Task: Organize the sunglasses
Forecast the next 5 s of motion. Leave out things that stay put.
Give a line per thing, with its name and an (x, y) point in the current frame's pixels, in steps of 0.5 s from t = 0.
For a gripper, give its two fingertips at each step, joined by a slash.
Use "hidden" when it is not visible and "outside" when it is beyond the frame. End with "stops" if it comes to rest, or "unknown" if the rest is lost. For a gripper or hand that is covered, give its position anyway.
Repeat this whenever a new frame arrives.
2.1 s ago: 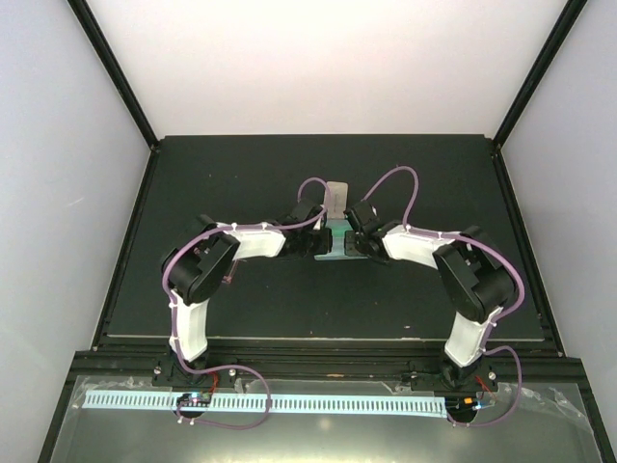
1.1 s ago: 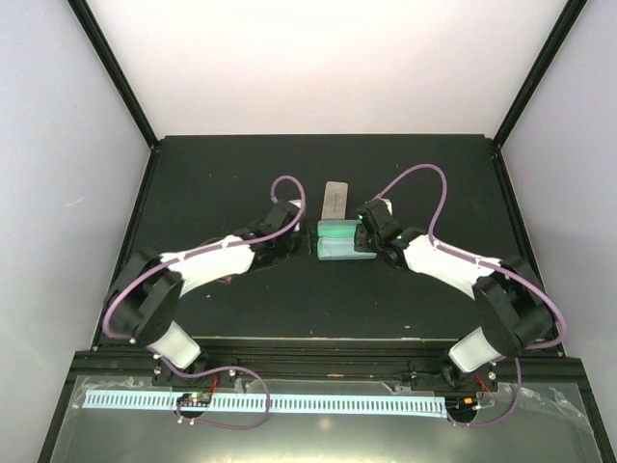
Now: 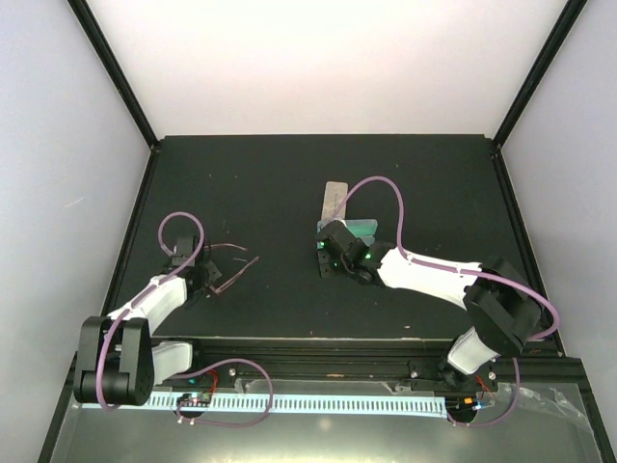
pink sunglasses: (224, 267) (230, 259) (242, 270) (243, 271) (248, 268) (281, 266) (300, 267) (303, 267) (294, 263) (282, 241) (291, 247)
robot's left gripper: (202, 276)/(207, 273) (214, 265)/(217, 263) (226, 276)/(231, 274) (219, 267)/(228, 263) (223, 266)/(225, 265) (275, 252)/(276, 252) (297, 252)/(299, 253) (302, 253)/(303, 253) (293, 249)/(294, 250) (274, 228)/(275, 228) (289, 237)/(291, 237)
robot's right gripper: (318, 259)/(333, 256) (318, 259)/(333, 256) (317, 259)/(332, 257) (317, 259)/(332, 257) (317, 259)/(332, 257) (313, 241)/(326, 238) (313, 247)/(318, 246) (311, 249)/(317, 248) (313, 245)/(320, 243) (311, 281)/(316, 278) (301, 263)/(304, 262)

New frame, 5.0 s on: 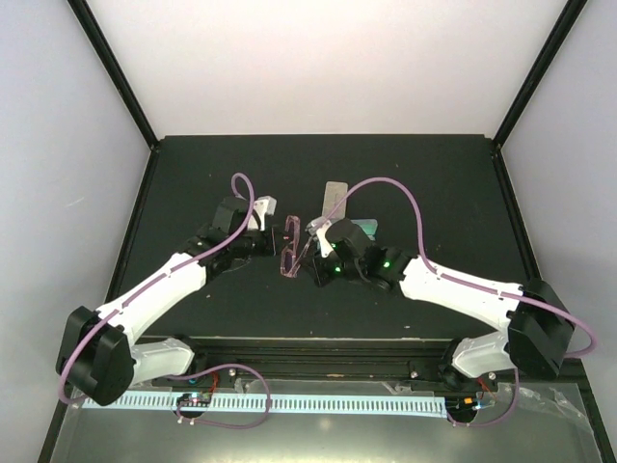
pink sunglasses: (292, 248) (303, 255) hidden hidden hidden hidden hidden hidden hidden (348, 251) (348, 251)
robot's left gripper: (290, 237)/(292, 237) (302, 244)/(304, 245) (346, 239)/(347, 241) (349, 244)/(349, 246) (363, 237)/(363, 239) (360, 238)/(360, 240) (356, 240)/(355, 248) (351, 239)/(350, 257) (346, 228)/(351, 250) (329, 247)/(340, 255) (320, 265)/(326, 265)
robot's right gripper: (301, 263)/(304, 261) (323, 263)/(326, 263) (384, 255)/(389, 256) (405, 257)/(410, 259) (410, 266)/(415, 268) (410, 270)/(416, 272) (408, 270)/(413, 271) (409, 269)/(414, 271) (406, 265)/(417, 269) (378, 257)/(387, 258) (372, 258)/(376, 259)

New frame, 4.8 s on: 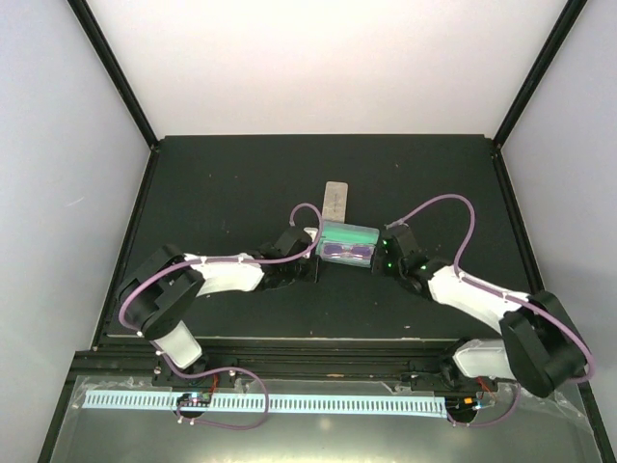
teal glasses case: (348, 244) (348, 245) (347, 245) (347, 246) (347, 250) (347, 251) (345, 253) (349, 251) (357, 244) (367, 220) (372, 208)
robot's left gripper: (318, 265)/(325, 266) (322, 267)/(327, 267) (322, 265)/(325, 265) (322, 263)/(325, 263) (324, 258)/(327, 258) (324, 257)/(327, 257) (295, 239)/(314, 239) (279, 247)/(302, 249) (271, 249)/(294, 251) (260, 252)/(288, 253) (250, 259)/(281, 260)
robot's right gripper: (374, 256)/(379, 257) (368, 260)/(370, 260) (370, 239)/(378, 240) (353, 217)/(360, 218) (350, 229)/(356, 230) (347, 250)/(354, 251) (339, 252)/(370, 247) (334, 275)/(363, 265) (359, 262)/(382, 258) (370, 222)/(392, 223) (363, 219)/(385, 220)

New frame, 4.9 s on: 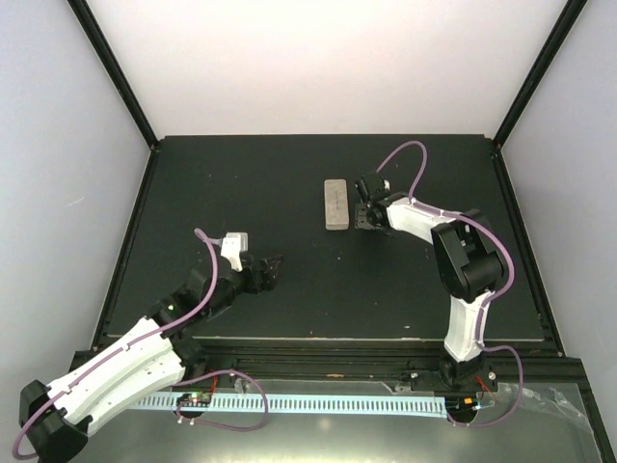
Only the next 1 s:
robot's left gripper: (251, 256)/(282, 258) (245, 255)/(277, 257) (213, 239)/(250, 244)
robot's right gripper: (363, 218)/(385, 219) (362, 216)/(394, 217) (407, 229)/(444, 238)

